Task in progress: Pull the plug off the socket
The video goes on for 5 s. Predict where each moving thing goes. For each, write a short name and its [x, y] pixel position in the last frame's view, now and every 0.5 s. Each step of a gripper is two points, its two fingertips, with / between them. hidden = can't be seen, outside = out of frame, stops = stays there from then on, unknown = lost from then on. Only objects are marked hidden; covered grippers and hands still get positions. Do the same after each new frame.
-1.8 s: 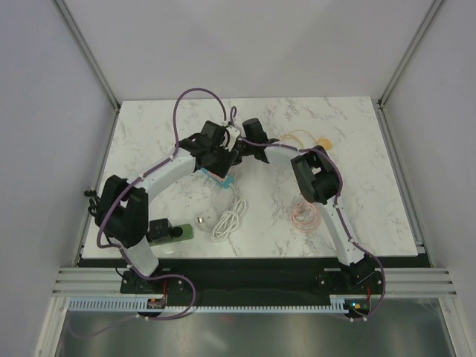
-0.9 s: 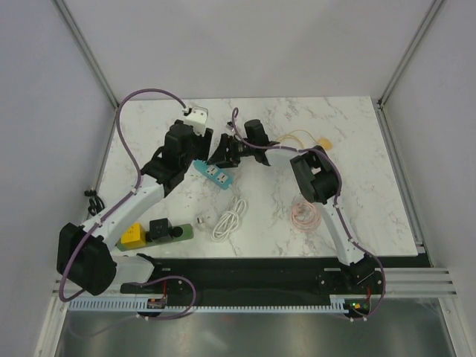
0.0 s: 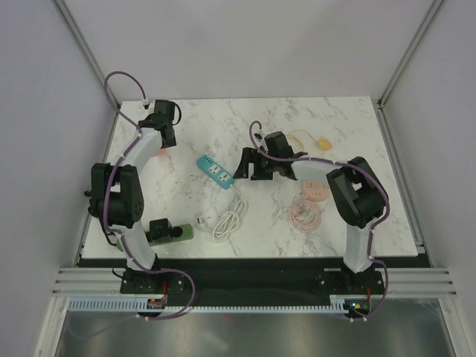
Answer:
pink cube plug: [161, 149] [158, 152] [158, 154] [161, 155] [169, 150] stops
black cube plug: [160, 229] [160, 229] [160, 229] [160, 229] [160, 229] [160, 229] [160, 229] [160, 229] [161, 229] [166, 228] [185, 216]
yellow cube plug: hidden [133, 236] [133, 236] [133, 236] [133, 236] [133, 236] [133, 236] [133, 236] [134, 235] [139, 232] [159, 218]
green power strip: [155, 237] [155, 237] [155, 237] [155, 237] [155, 237] [155, 237] [155, 237] [155, 237] [156, 237] [161, 235] [179, 223]
coiled white cord: [227, 220] [227, 220] [227, 220] [227, 220] [227, 220] [227, 220] [227, 220] [227, 220] hidden hidden [240, 221]
robot's left gripper: [149, 148]/[164, 144] [148, 151]/[163, 148] [148, 152]/[164, 148] [145, 153]/[167, 148] [137, 136]/[161, 127] [143, 177]/[166, 163] [146, 203]/[168, 187] [145, 209]/[165, 191] [141, 209]/[162, 190] [142, 208]/[164, 190] [155, 201]/[174, 186]
robot's right gripper: [235, 177]/[251, 178] [228, 182]/[244, 181] [228, 182]/[244, 181] [228, 183]/[244, 180] [226, 187]/[244, 183] [210, 203]/[226, 191] [194, 236]/[201, 215] [190, 244]/[194, 220] [184, 238]/[186, 226] [192, 238]/[196, 224] [209, 227]/[213, 214]

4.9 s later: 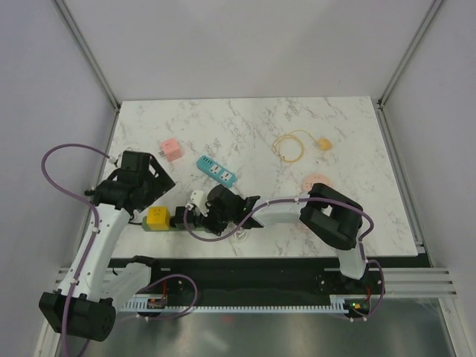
black cube plug: [184, 216] [188, 212] [188, 212] [188, 212] [188, 212] [188, 212] [189, 210] [193, 205] [198, 201] stops
yellow cube plug: [158, 218] [161, 214] [161, 214] [161, 214] [161, 214] [161, 214] [163, 210] [170, 198] [175, 192] stops
green power strip: [178, 223] [182, 219] [182, 219] [182, 219] [182, 219] [182, 219] [184, 218] [189, 212] [191, 208] stops
robot's left gripper: [152, 200]/[171, 185] [160, 204]/[175, 191] [162, 205]/[162, 205] [159, 208]/[159, 208] [159, 208]/[159, 208] [159, 207]/[159, 207] [160, 204]/[160, 204] [158, 200]/[170, 186] [153, 205]/[162, 188] [152, 206]/[155, 189] [160, 213]/[164, 197]
robot's right gripper: [207, 228]/[211, 215] [212, 224]/[221, 205] [202, 211]/[213, 191] [190, 220]/[197, 199] [187, 222]/[193, 200] [185, 220]/[189, 205] [184, 221]/[190, 204] [189, 206]/[199, 194] stops

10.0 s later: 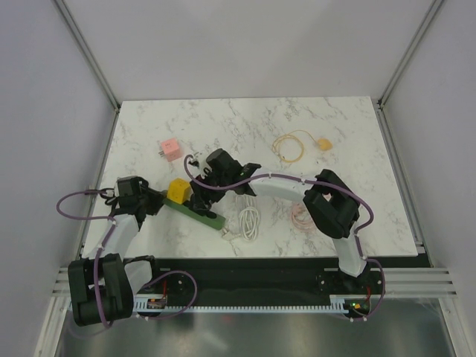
black cube plug: [202, 200] [202, 200] [203, 200] [203, 200] [218, 181] [250, 162] [278, 160] [289, 168] [303, 167] hidden [309, 165]
green power strip: [193, 210] [193, 210] [193, 210] [192, 212] [189, 216] stops
robot's right gripper: [197, 205]/[207, 195] [198, 204]/[208, 196] [199, 201]/[209, 194] [197, 205]/[208, 195] [213, 183]/[225, 178] [232, 165]/[246, 161] [281, 164]/[297, 164] [279, 166]/[299, 166] [280, 147]/[304, 147] [220, 169]/[239, 162] [182, 196]/[196, 189]

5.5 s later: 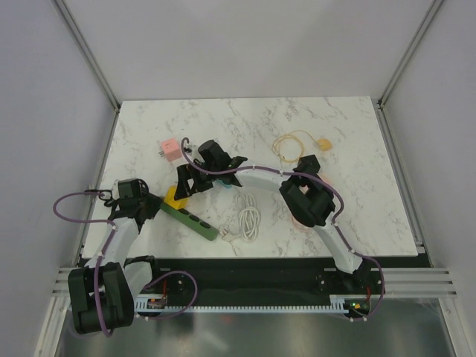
robot's right gripper: [176, 199]/[190, 193] [173, 198]/[186, 194] [172, 197]/[182, 195] [173, 196]/[183, 194] [174, 196]/[185, 194] [175, 194]/[185, 190] [177, 194]/[187, 191] [178, 191]/[189, 188] [176, 194]/[187, 189] [179, 189]/[190, 187] [177, 193]/[188, 188]

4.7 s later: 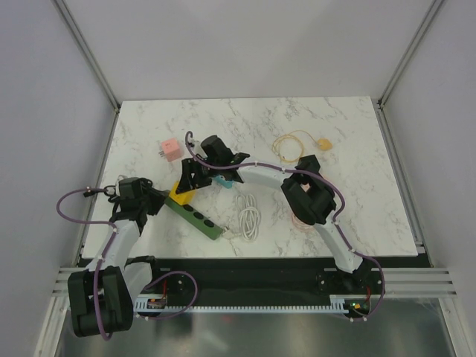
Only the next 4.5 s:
yellow cube plug: [182, 193] [191, 179] [197, 172] [227, 152] [299, 147] [326, 155] [334, 160] [339, 164] [344, 167] [344, 167]
green power strip: [193, 215] [189, 218] [187, 220] [186, 221] [186, 222] [186, 222] [186, 222] [186, 222] [186, 222] [183, 213]
robot's right gripper: [179, 191]/[189, 188] [179, 188]/[190, 184] [189, 175]/[200, 173] [215, 146]/[228, 144] [290, 142]/[303, 148] [336, 143]/[346, 154] [332, 154]/[340, 165] [332, 153]/[345, 169] [338, 136]/[357, 150] [253, 174]/[274, 172]

